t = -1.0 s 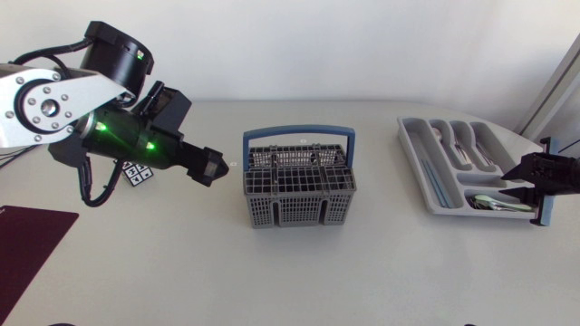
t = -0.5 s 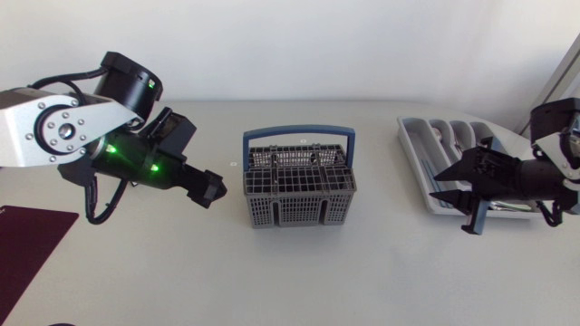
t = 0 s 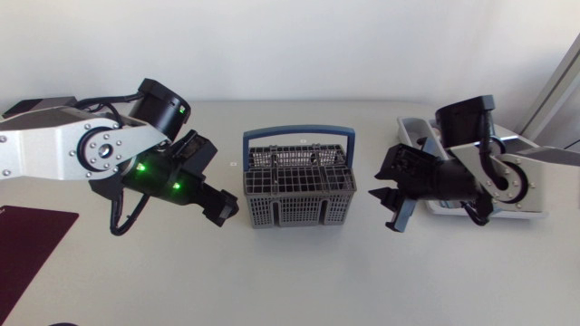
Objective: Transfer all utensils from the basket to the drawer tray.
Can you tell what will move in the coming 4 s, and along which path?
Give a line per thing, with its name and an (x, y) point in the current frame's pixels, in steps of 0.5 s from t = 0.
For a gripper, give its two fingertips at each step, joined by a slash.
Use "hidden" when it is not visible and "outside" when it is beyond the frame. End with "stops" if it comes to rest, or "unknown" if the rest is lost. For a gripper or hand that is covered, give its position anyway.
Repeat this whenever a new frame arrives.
robot's left gripper: (223, 201)/(224, 201) (224, 195)/(224, 195) (217, 191)/(218, 192) (196, 184)/(197, 184) (179, 187)/(180, 187) (148, 180)/(149, 181) (127, 183)/(128, 183) (112, 194)/(113, 194) (104, 203)/(105, 203)
robot's right gripper: (369, 195)/(376, 180) (350, 201)/(357, 186) (351, 201)/(359, 185) (380, 198)/(403, 163) (419, 196)/(458, 168) (439, 203)/(485, 177) (452, 203)/(507, 183) (454, 203)/(509, 196) (457, 202)/(509, 202)

